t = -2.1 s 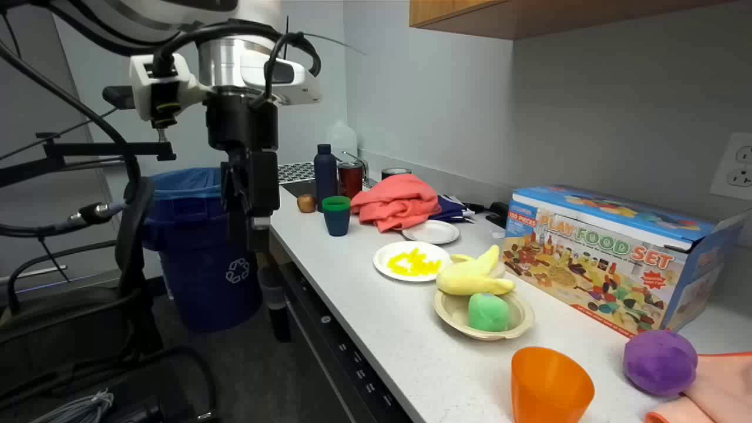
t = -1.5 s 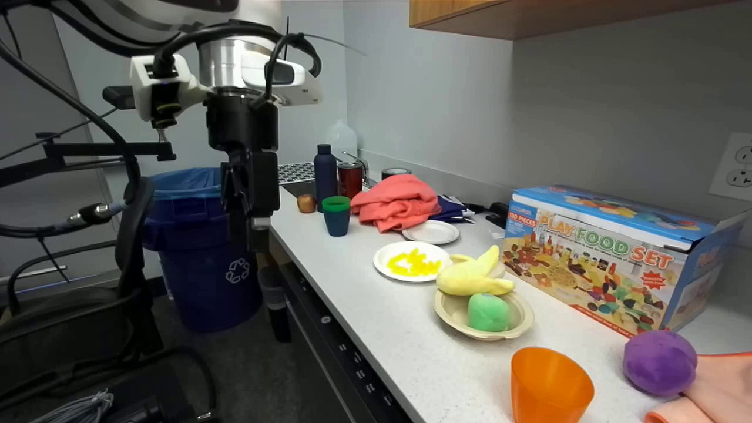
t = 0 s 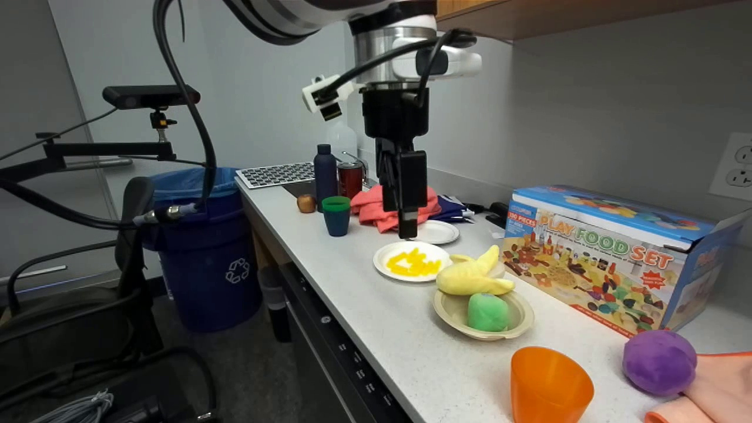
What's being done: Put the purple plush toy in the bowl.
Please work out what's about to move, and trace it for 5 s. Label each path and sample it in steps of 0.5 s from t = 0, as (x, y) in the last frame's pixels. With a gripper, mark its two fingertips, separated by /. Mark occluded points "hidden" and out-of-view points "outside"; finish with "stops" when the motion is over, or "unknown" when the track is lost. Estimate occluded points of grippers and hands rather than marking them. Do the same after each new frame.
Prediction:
purple plush toy: (659, 362) (659, 362) (659, 362) (659, 362) (659, 362) (659, 362) (659, 362) (659, 362) (659, 362) (663, 364) (679, 376)
gripper: (410, 236)/(393, 212) (421, 235)/(403, 212) (485, 252)/(465, 225) (571, 289)/(538, 254) (642, 315)/(589, 279) (640, 312)/(588, 277) (639, 314)/(587, 279) (663, 335)/(594, 302) (743, 337)/(656, 307) (694, 360)/(620, 327) (717, 394)/(658, 369)

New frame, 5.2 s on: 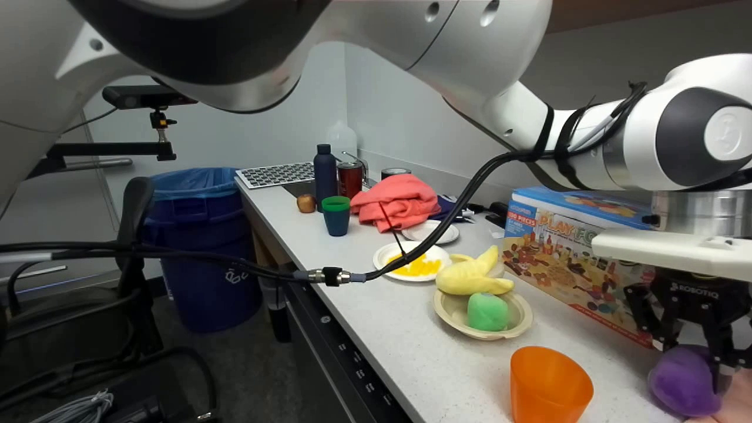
purple plush toy: (686, 381) (649, 332) (597, 281) (563, 272) (536, 268) (517, 269) (512, 273) (518, 274) (548, 295) (561, 316) (566, 314)
gripper: (718, 392)/(675, 375) (659, 332)/(639, 327) (609, 283)/(592, 282) (574, 269)/(558, 268) (546, 275)/(532, 273) (526, 271)/(513, 269) (515, 274)/(501, 272) (535, 273)/(505, 273) (562, 256)/(503, 263) (556, 231)/(498, 242) (581, 246)/(518, 253)

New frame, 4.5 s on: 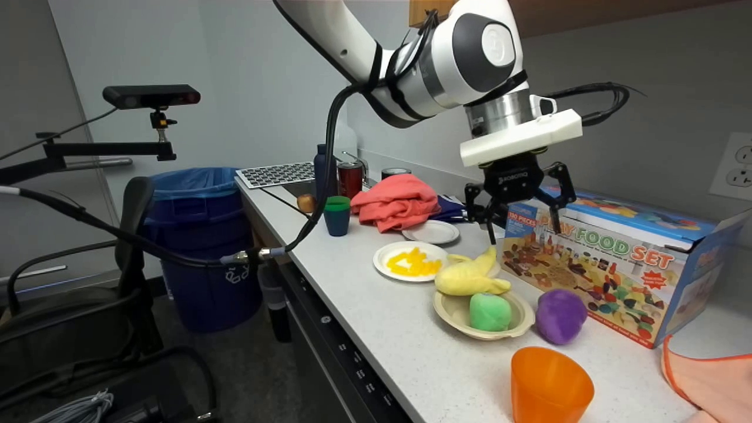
purple plush toy: (560, 316) (566, 314) (566, 314) (566, 314) (566, 314) (569, 315) (574, 310) (589, 289) (585, 273) (556, 272) (536, 270)
gripper: (556, 232)/(498, 243) (579, 244)/(516, 252) (592, 267)/(532, 265) (632, 278)/(564, 276) (621, 302)/(554, 295) (600, 315)/(552, 306) (581, 314)/(566, 311) (593, 287)/(581, 286) (598, 263)/(586, 264) (561, 268)/(550, 269) (545, 263)/(535, 264)

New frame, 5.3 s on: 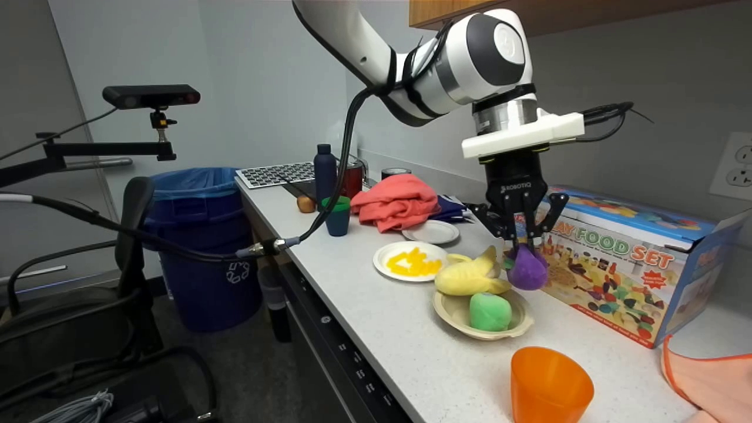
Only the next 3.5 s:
purple plush toy: (526, 268) (509, 278) (501, 278) (493, 278) (489, 277) (523, 295) (566, 313) (583, 315)
gripper: (534, 263)/(523, 264) (513, 274)/(503, 275) (517, 279)/(506, 279) (498, 276)/(488, 276) (495, 274)/(481, 273) (512, 269)/(464, 268) (515, 268)/(457, 267) (518, 264)/(459, 264)

